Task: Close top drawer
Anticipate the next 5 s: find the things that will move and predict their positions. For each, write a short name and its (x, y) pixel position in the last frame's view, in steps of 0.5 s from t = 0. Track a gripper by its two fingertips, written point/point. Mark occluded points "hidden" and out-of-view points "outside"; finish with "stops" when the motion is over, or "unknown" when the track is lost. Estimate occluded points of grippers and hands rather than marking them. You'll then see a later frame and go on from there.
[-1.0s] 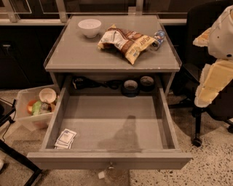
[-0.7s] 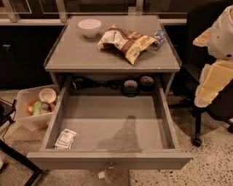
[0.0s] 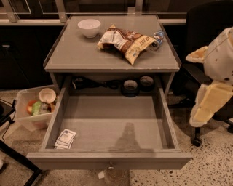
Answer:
gray wooden drawer: (111, 125) (111, 125) (111, 125) (111, 125) (111, 125) (111, 125) (111, 123) (111, 118) (111, 110) (112, 98) (112, 98)
yellow-fingered robot gripper: (187, 58)/(194, 124) (174, 94)/(182, 157) (159, 132)/(167, 185) (155, 156)/(160, 176) (151, 164)/(154, 172) (147, 163)/(150, 170) (146, 160)/(149, 166) (145, 152)/(149, 166) (143, 138)/(151, 174) (142, 120)/(148, 155) (145, 118)/(150, 154)

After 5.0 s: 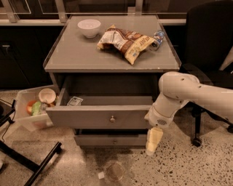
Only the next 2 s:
gray wooden drawer: (112, 98) (112, 94) (113, 90) (113, 87) (113, 85)
yellow-fingered robot gripper: (145, 118)/(150, 154) (145, 111)/(149, 143) (145, 104)/(147, 133) (144, 99)/(146, 125) (141, 99)/(143, 125)

